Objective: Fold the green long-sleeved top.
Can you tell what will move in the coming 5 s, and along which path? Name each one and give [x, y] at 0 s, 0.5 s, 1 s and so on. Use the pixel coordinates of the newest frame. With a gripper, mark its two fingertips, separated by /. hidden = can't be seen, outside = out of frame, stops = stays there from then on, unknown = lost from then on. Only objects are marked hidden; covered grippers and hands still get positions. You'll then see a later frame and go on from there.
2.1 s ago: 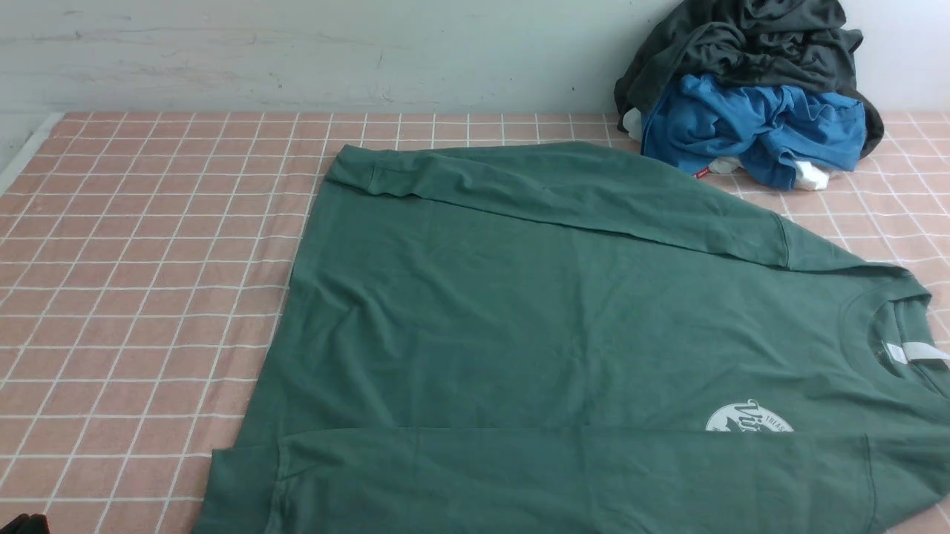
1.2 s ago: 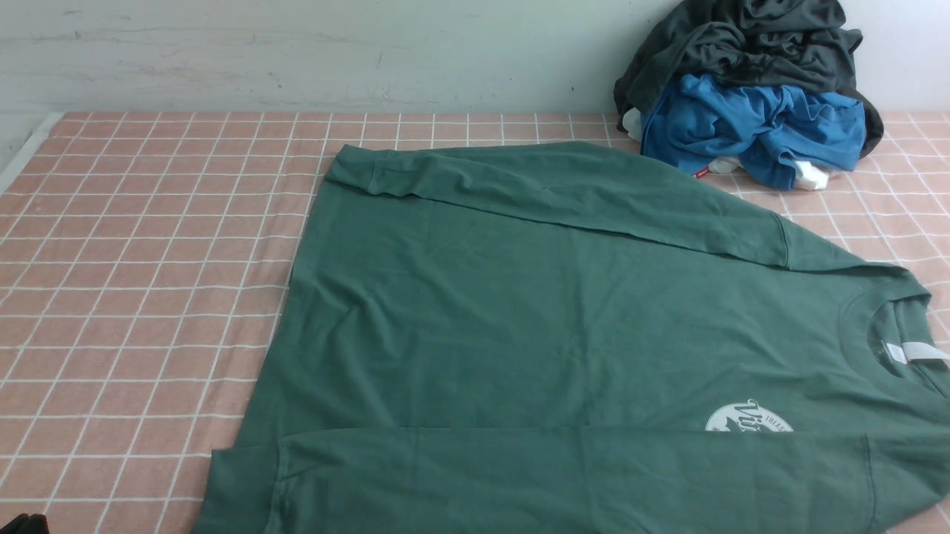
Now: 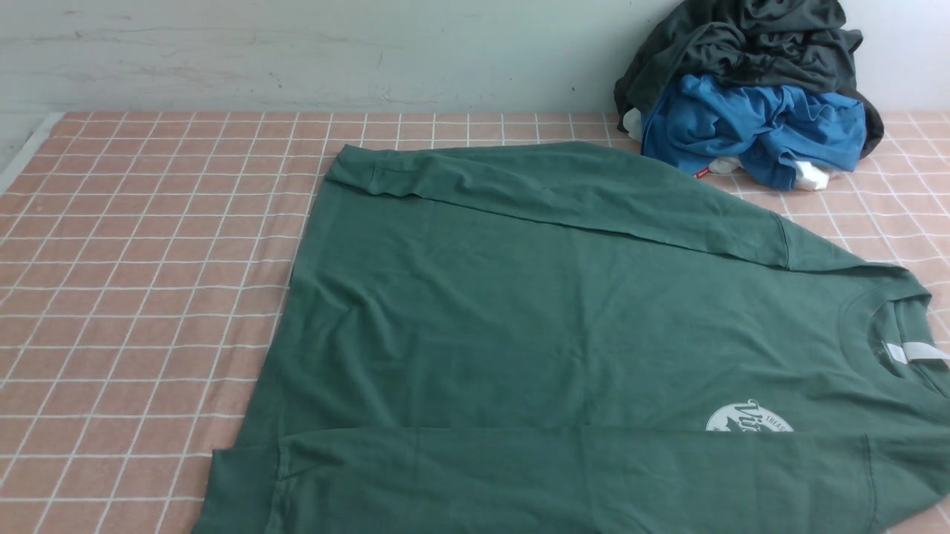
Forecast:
green long-sleeved top: [567, 362] [567, 362] [567, 362] [562, 360] [549, 354] [551, 361] stops
robot's left gripper: outside [138, 428]/[151, 428] [200, 461]/[250, 463] [237, 456]/[238, 456] [257, 180]/[257, 181] [282, 244]/[294, 245] [323, 160]/[354, 157] [355, 163]/[358, 163] [333, 148]/[364, 149] [352, 154]/[365, 155] [360, 156]/[367, 156]
robot's right gripper: outside outside [796, 386]/[796, 386] [790, 383]/[790, 383] [801, 377]/[801, 377] [801, 375]/[801, 375] [782, 390]/[782, 390] [771, 404]/[771, 404] [768, 413]/[768, 413] stops

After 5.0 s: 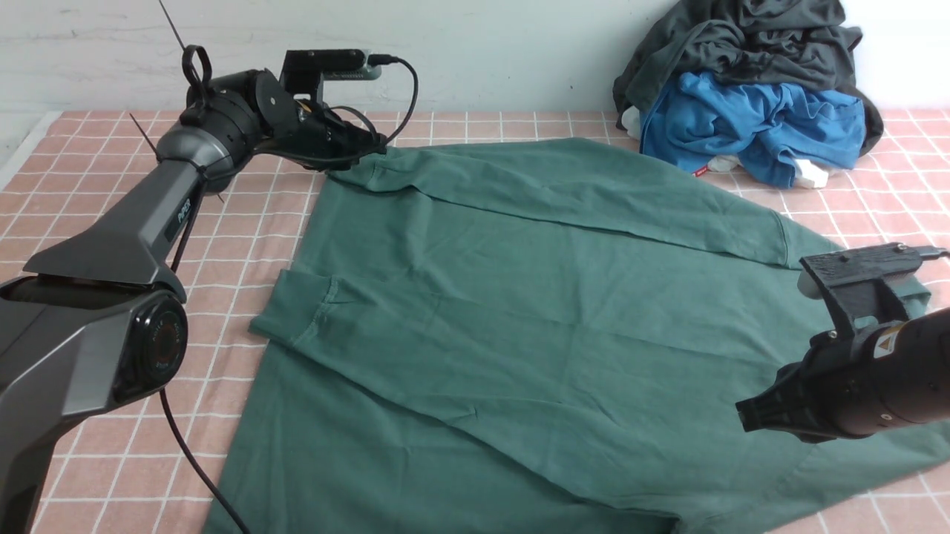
robot's left gripper: [360, 156]/[367, 156] [353, 165]/[369, 163] [356, 112]/[356, 112] [350, 154]/[380, 155] [373, 152]/[373, 152] [374, 182]/[387, 178] [361, 157]/[386, 148] [364, 185]/[389, 176] [368, 181]/[384, 172] [368, 165]/[370, 164] [324, 149]/[326, 149]

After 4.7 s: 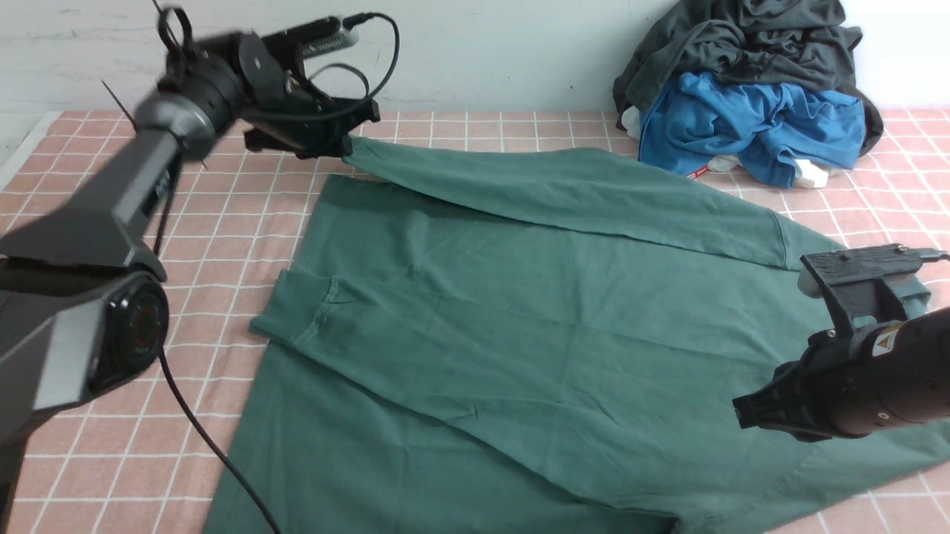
robot's left gripper: [353, 145]/[354, 145] [328, 178]/[330, 178] [287, 341]/[292, 343] [219, 362]/[250, 373] outside outside [178, 506]/[178, 506] [190, 518]/[191, 518] [224, 524]/outside outside outside
robot's right gripper: [762, 416]/[762, 416] [791, 404]/[791, 404] [805, 394]/[805, 394] [801, 400]/[801, 400] [767, 395]/[767, 395] [747, 398]/[747, 398] [807, 406]/[807, 405] [801, 475]/[823, 423] [725, 446]/[727, 444] [736, 426]/[736, 426] [737, 419]/[737, 418]

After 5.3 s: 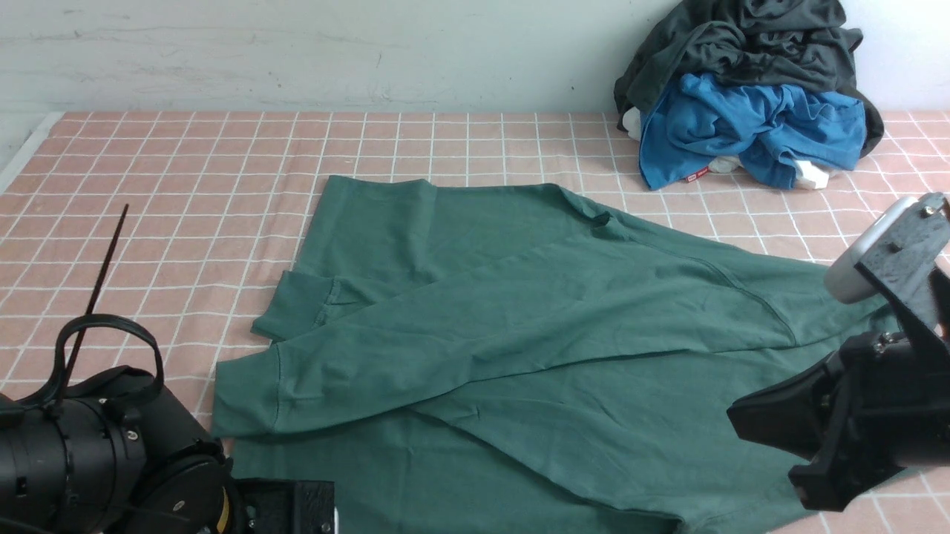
robot's left gripper: outside [178, 507]/outside outside outside [209, 503]/outside outside outside outside outside [199, 515]/outside outside
robot's right gripper: [737, 419]/[737, 418] [736, 419]/[737, 419] [727, 413]/[727, 413] [714, 413]/[714, 412] [711, 416]/[711, 416] [710, 421]/[710, 420] stops

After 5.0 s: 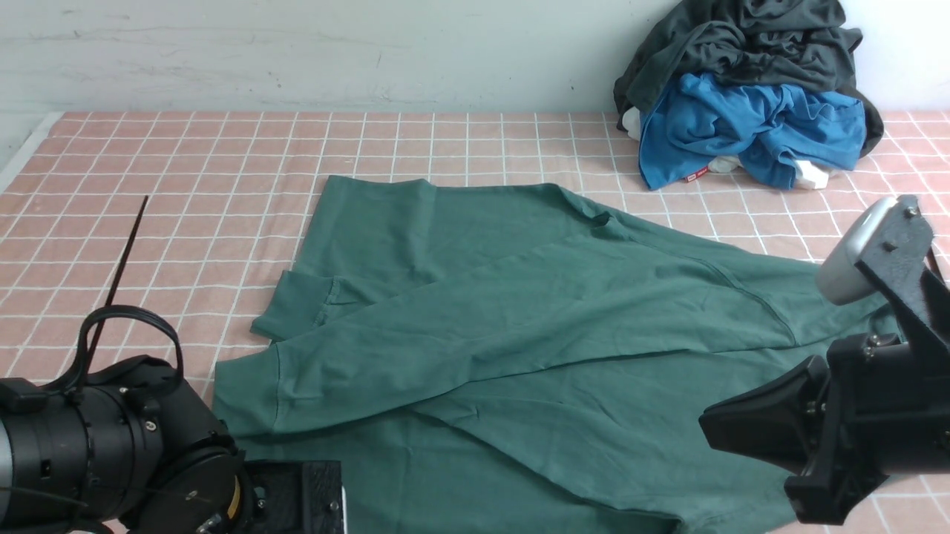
green long-sleeved top: [549, 378] [549, 378] [549, 378] [549, 378] [550, 373] [552, 366] [552, 366] [555, 340] [555, 304] [553, 273] [552, 267]
robot's left gripper: outside outside outside outside [225, 490]/[225, 491] [178, 454]/[178, 454] [176, 456]/[176, 457] [172, 433]/[173, 433] [245, 207]/[245, 207] [320, 143]/[321, 144] [249, 109]/[292, 121]
robot's right gripper: [708, 427]/[708, 426] [708, 427]/[708, 426] [708, 427]/[708, 426] [708, 426]/[708, 426] [756, 360]/[756, 360] [847, 481]/[859, 426] [851, 528]/[858, 486] [844, 476]/[845, 474] [815, 255]/[817, 254] [781, 237]/[787, 235] [681, 208]/[705, 199]

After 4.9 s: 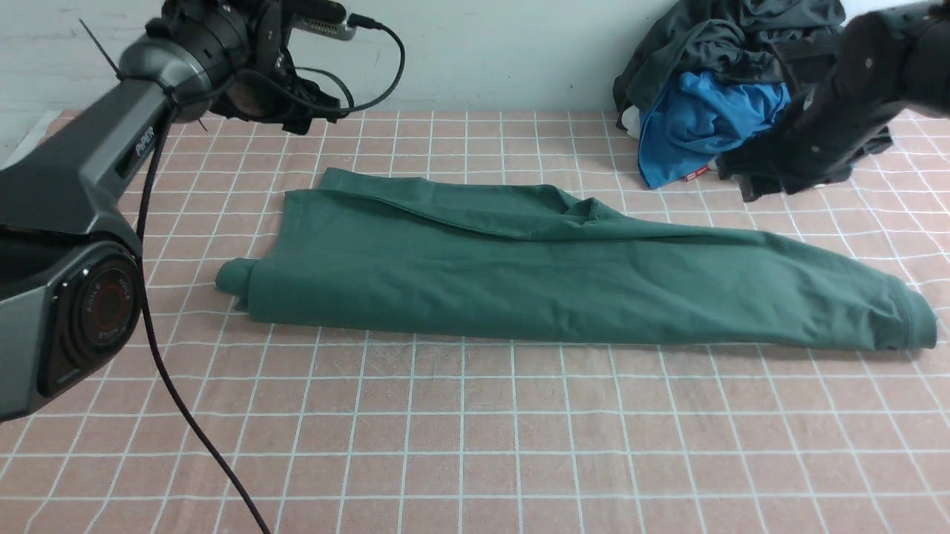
green long-sleeved top: [552, 267] [552, 267] [552, 267] [552, 267] [560, 266] [579, 265] [590, 265] [570, 272] [558, 276] stops
robot's left gripper: [260, 114]/[302, 124] [311, 49]/[314, 50] outside [125, 406]/[125, 406] [141, 401]/[141, 401] [145, 417]/[145, 417] [151, 417]/[151, 417] [141, 402]/[141, 402] [42, 356]/[42, 356] outside [21, 400]/[21, 400]
robot's right gripper: [732, 198]/[766, 190] [566, 225]/[566, 225] [675, 81]/[683, 79] [902, 304]/outside [881, 336]/[891, 338] outside [543, 171]/[550, 168] [470, 167]/[508, 148] [460, 283]/[461, 283] [430, 237]/[430, 237] [688, 72]/[688, 72]

